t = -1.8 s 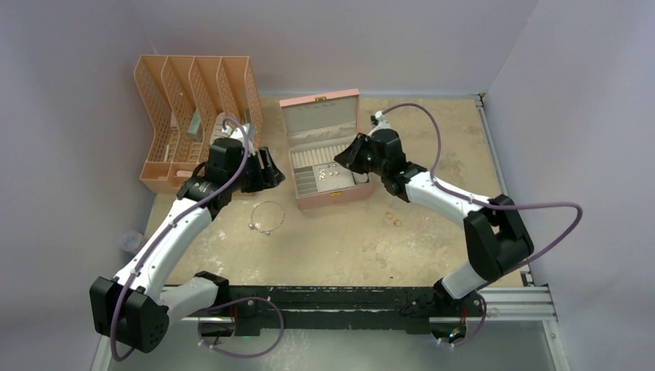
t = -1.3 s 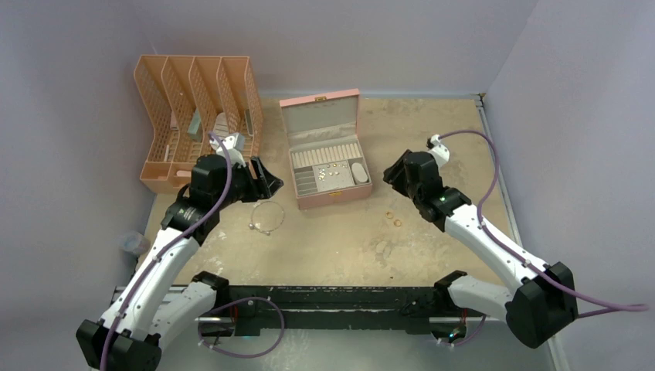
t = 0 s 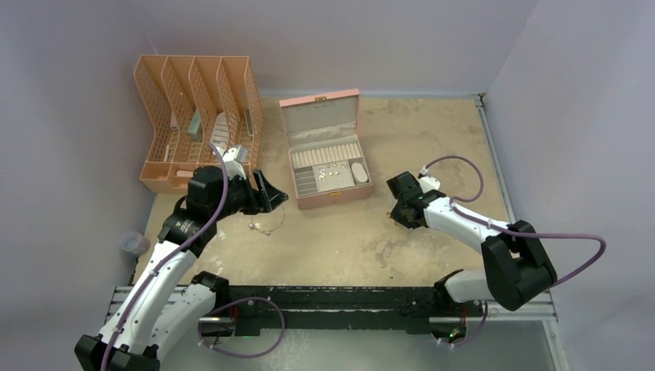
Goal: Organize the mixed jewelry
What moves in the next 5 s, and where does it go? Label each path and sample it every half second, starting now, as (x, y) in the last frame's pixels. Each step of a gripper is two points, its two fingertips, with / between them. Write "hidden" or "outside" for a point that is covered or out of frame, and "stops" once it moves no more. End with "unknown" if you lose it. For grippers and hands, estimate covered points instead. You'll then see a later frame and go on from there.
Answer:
robot's left gripper: (270, 196)/(287, 195) (271, 197)/(287, 196) (270, 196)/(287, 195) (270, 196)/(286, 195) (270, 196)/(286, 195) (270, 196)/(286, 195) (281, 206)/(293, 203) (313, 197)/(314, 187) (337, 175)/(327, 163) (341, 164)/(331, 155) (341, 163)/(334, 157)
robot's right gripper: (398, 217)/(401, 219) (395, 215)/(399, 216) (392, 217)/(395, 219) (394, 221)/(398, 222) (391, 222)/(395, 224) (391, 223)/(391, 223) (368, 198)/(368, 198) (342, 164)/(342, 164) stops

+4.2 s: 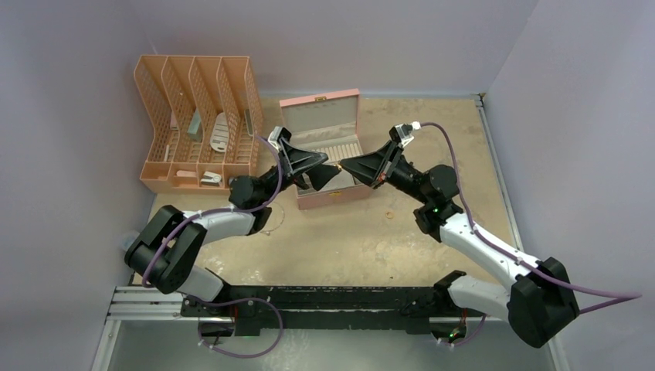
small gold ring: (339, 165) (340, 165) (340, 165) (340, 164) (339, 160) (336, 171) (334, 182) (334, 189) stops
robot's left gripper: (339, 166)/(328, 155) (342, 164)/(333, 157) (341, 162)/(335, 157) (340, 162)/(335, 158) (339, 161)/(337, 160) (335, 166)/(334, 166) (328, 185)/(328, 185) (333, 191)/(333, 190) stops
robot's right gripper: (340, 162)/(340, 162) (341, 161)/(341, 161) (341, 160)/(341, 160) (341, 159)/(341, 159) (343, 157)/(343, 157) (352, 160)/(347, 166) (347, 160)/(354, 163) (342, 176)/(347, 175) (340, 183)/(344, 184) (339, 187)/(342, 188) (338, 189)/(340, 190)

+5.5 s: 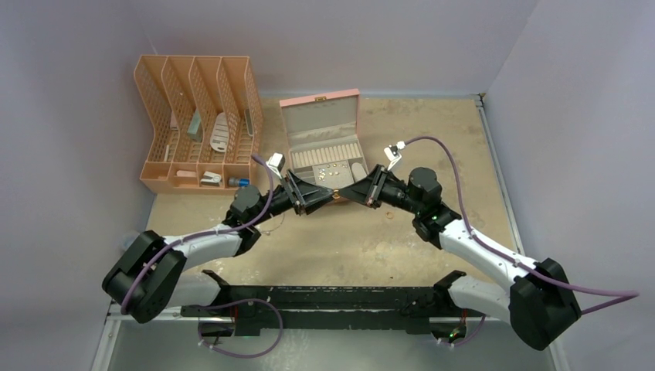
robot's left gripper: (333, 195)/(333, 190) (310, 183)/(319, 179) (270, 180)/(289, 179) (258, 184)/(278, 184) stops
robot's right gripper: (339, 191)/(340, 191) (341, 159)/(342, 159) (348, 141)/(349, 142) (347, 145)/(349, 145) (345, 149)/(347, 149) stops

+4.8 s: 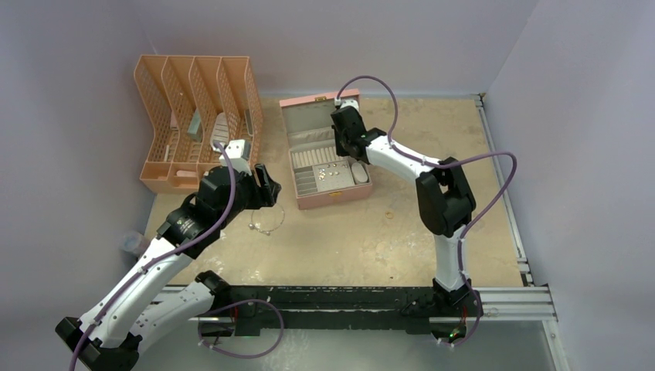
small gold ring: (389, 215) (389, 215) (389, 215) (389, 215) hidden hidden hidden hidden hidden (323, 168) (325, 171)
robot's left gripper: (260, 185)/(279, 185) (260, 185)/(279, 185) (260, 186)/(278, 186) (261, 188)/(280, 188) (262, 189)/(281, 190) (263, 189)/(281, 190) (263, 190)/(281, 190) (264, 190)/(282, 191) (291, 196)/(304, 196) (312, 187)/(319, 184) (322, 177)/(322, 175)
robot's right gripper: (343, 148)/(344, 148) (342, 148)/(344, 148) (351, 132)/(357, 133) (388, 185)/(397, 189) (385, 203)/(390, 206) (387, 209)/(391, 212) (387, 210)/(390, 212) (387, 209)/(387, 209) (361, 172)/(361, 172) (327, 163)/(327, 163) (326, 166)/(326, 166)

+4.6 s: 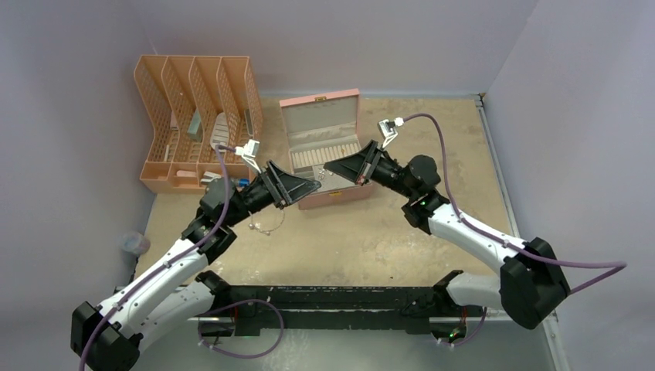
small gold ring: (323, 168) (326, 172) (328, 177) (329, 180) (331, 181) (329, 179) (323, 176) stops
robot's left gripper: (314, 186)/(319, 182) (325, 175)/(323, 173) (328, 174)/(323, 175) (328, 178)/(326, 179) (330, 180)/(329, 180) (330, 179)/(329, 179) (317, 172)/(317, 173) (316, 180)/(317, 179) stops
robot's right gripper: (325, 164)/(325, 164) (327, 167)/(327, 167) (329, 174)/(329, 174) (331, 177)/(331, 177) (331, 178)/(331, 178) (332, 177)/(332, 177) (341, 174)/(334, 178) (334, 165)/(338, 166) (326, 175)/(329, 175) stops

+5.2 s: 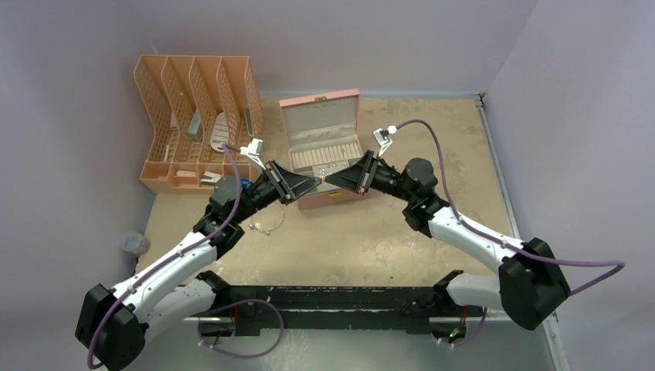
small gold ring: (323, 180) (320, 166) hidden hidden hidden hidden hidden hidden hidden hidden hidden
robot's left gripper: (320, 180)/(320, 179) (292, 194)/(305, 188) (253, 176)/(274, 174) (244, 180)/(266, 178) stops
robot's right gripper: (326, 177)/(326, 177) (328, 159)/(329, 159) (343, 140)/(344, 140) (337, 145)/(338, 145) (337, 147)/(337, 147) stops

